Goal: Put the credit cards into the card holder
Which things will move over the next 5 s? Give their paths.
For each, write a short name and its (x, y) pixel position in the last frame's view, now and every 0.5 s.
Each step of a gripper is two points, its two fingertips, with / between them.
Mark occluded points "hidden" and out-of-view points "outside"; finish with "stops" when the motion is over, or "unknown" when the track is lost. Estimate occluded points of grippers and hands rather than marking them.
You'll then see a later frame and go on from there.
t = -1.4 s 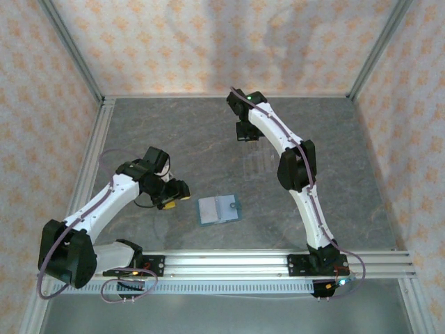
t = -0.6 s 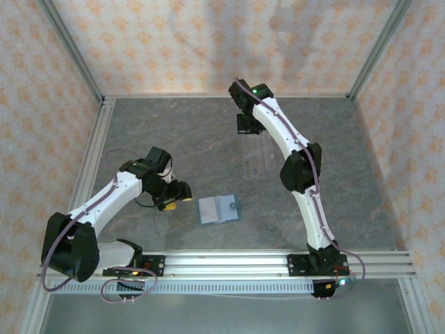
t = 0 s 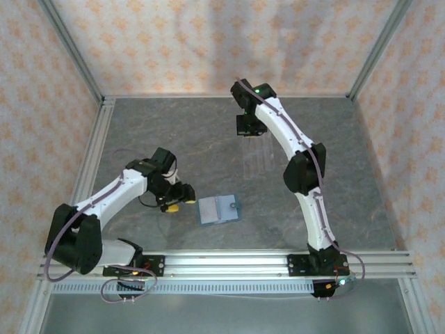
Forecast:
black credit card: (251, 134) (240, 154) (230, 175) (221, 193) (219, 197) stops
robot's left gripper: (178, 208)/(193, 202) (193, 206)/(207, 203) (194, 209)/(205, 208) stops
robot's right gripper: (250, 135)/(250, 135) (239, 168)/(239, 168) (229, 190)/(229, 190) (226, 194)/(226, 194) (224, 198)/(224, 198) stops

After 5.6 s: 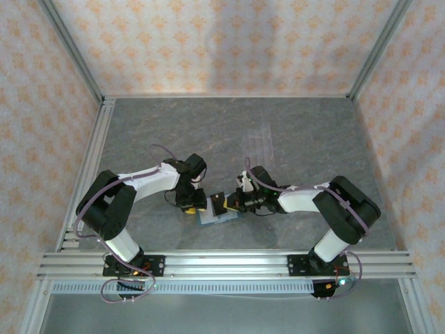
black credit card: (219, 204) (218, 209) (209, 210) (209, 209) (209, 210) (208, 210) (208, 211) (207, 211) (208, 211) (208, 211) (211, 211)
robot's left gripper: (195, 211)/(202, 210) (195, 211)/(202, 210) (194, 211)/(202, 210) (194, 207)/(194, 207) (194, 212)/(194, 212) (194, 212)/(194, 212) (194, 212)/(194, 212) (194, 213)/(194, 213) (194, 213)/(194, 213) (195, 213)/(195, 213) (199, 214)/(199, 214)
robot's right gripper: (225, 205)/(226, 205) (225, 210)/(225, 210) (216, 212)/(216, 212) (213, 210)/(217, 212) (210, 206)/(216, 208) (210, 207)/(214, 208) (212, 205)/(215, 205) (207, 206)/(211, 206) (219, 202)/(237, 198) (233, 206)/(245, 201) (235, 199)/(235, 199)

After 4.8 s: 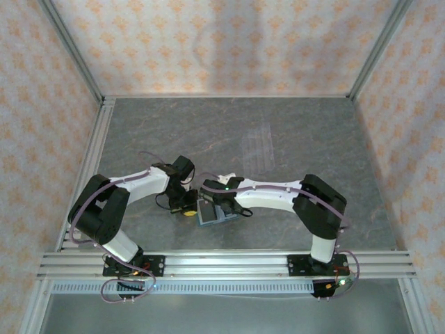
teal card holder: (218, 209) (219, 209) (221, 208) (223, 208) (223, 208) (223, 210) (222, 212) (216, 212) (230, 207) (248, 203) (232, 213)
robot's left gripper: (195, 213)/(195, 213) (203, 214)/(203, 214) (186, 207)/(186, 207) (177, 206)/(177, 206) (212, 196)/(212, 196) (220, 209)/(220, 209) (219, 209)/(219, 209) (214, 211)/(214, 211) (203, 210)/(205, 209) (178, 199)/(183, 199) (167, 196)/(174, 194)
robot's right gripper: (239, 202)/(239, 202) (214, 201)/(214, 201) (201, 210)/(208, 211) (191, 197)/(203, 199) (240, 198)/(249, 202) (239, 200)/(251, 206) (230, 206)/(241, 211) (218, 212)/(225, 214) (226, 208)/(226, 208) (256, 201)/(256, 201) (217, 215)/(232, 211)

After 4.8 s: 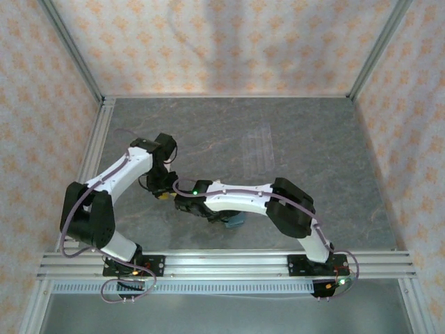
robot's left gripper: (167, 196)/(174, 195) (190, 201)/(199, 200) (204, 208)/(216, 208) (206, 209)/(217, 209) (209, 208)/(221, 207) (211, 211)/(223, 211) stops
robot's right gripper: (223, 213)/(236, 207) (237, 198)/(251, 197) (239, 206)/(251, 206) (240, 206)/(247, 206) (243, 203)/(246, 203) (243, 205)/(246, 205) (243, 207)/(243, 207) (234, 209)/(234, 209) (232, 210)/(232, 210) stops

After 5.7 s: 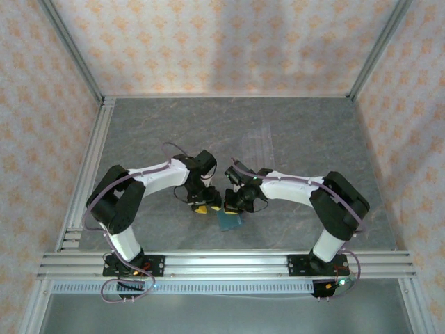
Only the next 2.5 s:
robot's left gripper: (207, 211)/(218, 209) (187, 192)/(203, 188) (140, 162)/(168, 159) (109, 179)/(134, 170) (126, 159)/(150, 153) (129, 159)/(153, 154)
robot's right gripper: (229, 213)/(229, 213) (217, 196)/(229, 197) (265, 148)/(291, 155) (307, 164)/(333, 172) (308, 157)/(331, 165) (302, 150)/(325, 156)

